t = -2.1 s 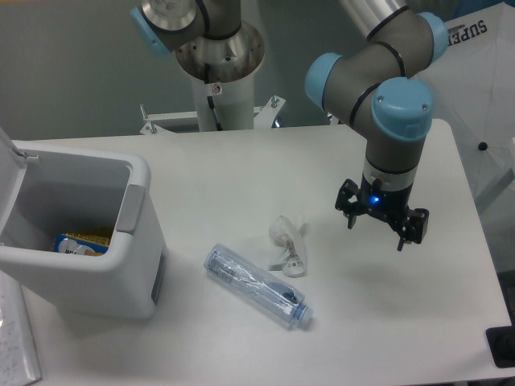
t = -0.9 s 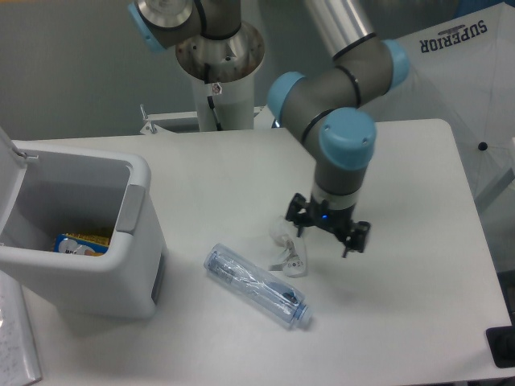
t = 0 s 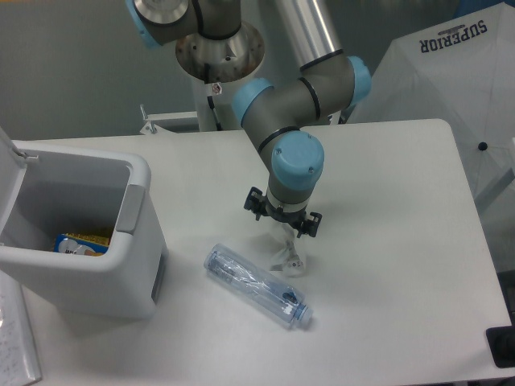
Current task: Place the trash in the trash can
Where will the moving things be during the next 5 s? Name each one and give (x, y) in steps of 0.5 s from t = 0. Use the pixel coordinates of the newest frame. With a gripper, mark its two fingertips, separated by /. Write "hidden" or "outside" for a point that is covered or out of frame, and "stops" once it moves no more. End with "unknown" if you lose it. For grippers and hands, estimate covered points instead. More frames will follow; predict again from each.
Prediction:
crumpled white wrapper: (288, 247) (283, 248) (280, 250) (286, 249) (188, 231) (91, 213) (65, 229) (92, 244) (98, 244) stops
gripper: (300, 233)/(261, 217) (289, 239)/(289, 239) (297, 244)/(297, 244) (307, 229)/(307, 229) (266, 200)/(266, 200) (114, 190)/(114, 190) (68, 211)/(59, 209) (118, 210)/(55, 192) (265, 245)/(202, 240) (326, 270)/(274, 278) (320, 270)/(277, 290)

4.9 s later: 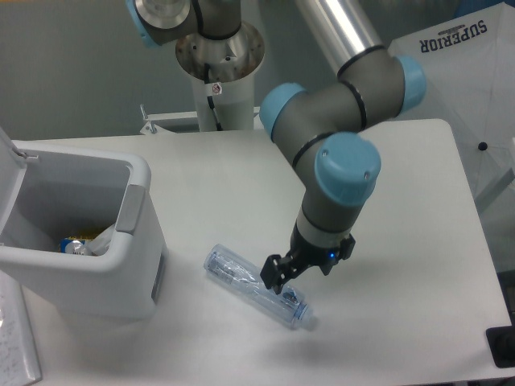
clear plastic bottle: (257, 287) (257, 287) (257, 287) (257, 287) (258, 287) (258, 287) (259, 289) (270, 297) (259, 309) (193, 298) (79, 228)
gripper: (323, 272)/(279, 289) (323, 287)/(287, 315) (317, 298)/(285, 329) (326, 306)/(299, 342) (317, 309)/(297, 338) (313, 315)/(302, 332) (309, 324)/(309, 324) (332, 337)/(332, 338) (311, 354)/(311, 354) (224, 337)/(223, 337) (56, 266)/(56, 266)

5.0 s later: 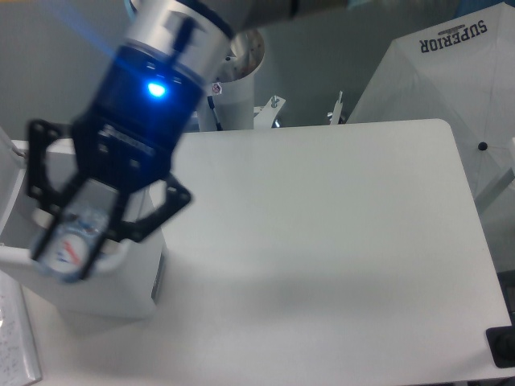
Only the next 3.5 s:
clear plastic bottle: (79, 228) (26, 212) (25, 206) (36, 205) (60, 217) stops
gripper: (56, 266)/(56, 266) outside outside (12, 228)/outside (58, 230)/outside (246, 237)/(173, 211) (352, 253)/(291, 241) (372, 237)/(327, 216)

